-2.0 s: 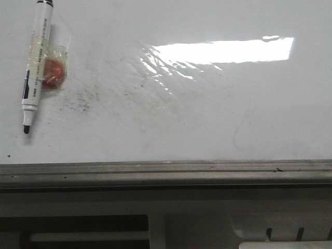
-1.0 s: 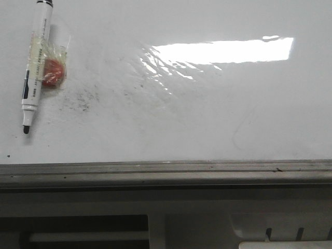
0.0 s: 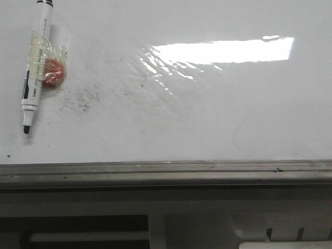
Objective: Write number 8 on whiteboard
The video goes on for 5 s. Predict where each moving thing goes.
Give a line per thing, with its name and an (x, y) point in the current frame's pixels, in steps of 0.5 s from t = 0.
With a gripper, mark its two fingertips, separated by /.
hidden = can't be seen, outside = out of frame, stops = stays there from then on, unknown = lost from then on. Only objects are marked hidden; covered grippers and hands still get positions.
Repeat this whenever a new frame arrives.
white marker with taped red magnet: (39, 65) (39, 65) (39, 65) (39, 65) (39, 65) (39, 65) (46, 63) (88, 58) (139, 61) (146, 68) (149, 71)
left gripper: outside outside outside outside outside (31, 92)/(13, 86) (51, 100)/(30, 93) (76, 103)/(63, 90) (114, 111)/(104, 89) (121, 118)/(111, 93) (123, 120)/(114, 94)

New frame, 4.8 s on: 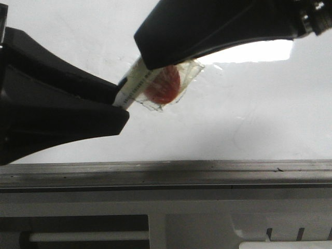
white marker with taped red magnet: (150, 72) (147, 70) (157, 34) (156, 35) (155, 36) (157, 29) (155, 2) (138, 4) (166, 58) (160, 63) (154, 68)
left gripper: (125, 122)/(115, 95) (120, 117)/(113, 91) outside outside outside outside outside outside (81, 64)/(64, 40) (114, 83)/(94, 60) (146, 102)/(125, 81)
right gripper: (142, 54)/(165, 52) (140, 51)/(163, 50) (156, 11)/(181, 10) (152, 14)/(178, 12) (148, 16)/(175, 13) (145, 18)/(172, 15) outside outside (157, 35)/(185, 32) (149, 38)/(181, 36) (141, 40)/(176, 40)

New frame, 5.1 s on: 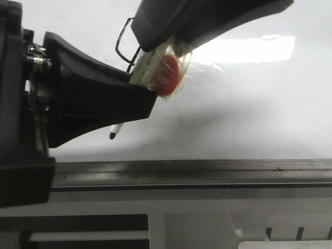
white marker with taped red magnet: (153, 69) (109, 65) (64, 61) (37, 59) stops
left gripper: (153, 105)/(131, 85) (113, 94)/(89, 84) (74, 83)/(47, 84) (36, 51)/(13, 55) (16, 13)/(0, 10) outside outside outside outside outside outside
right gripper: (139, 41)/(175, 40) (139, 41)/(180, 44) (140, 41)/(185, 47) (156, 26)/(191, 32) (181, 2)/(194, 6) outside outside outside outside outside outside

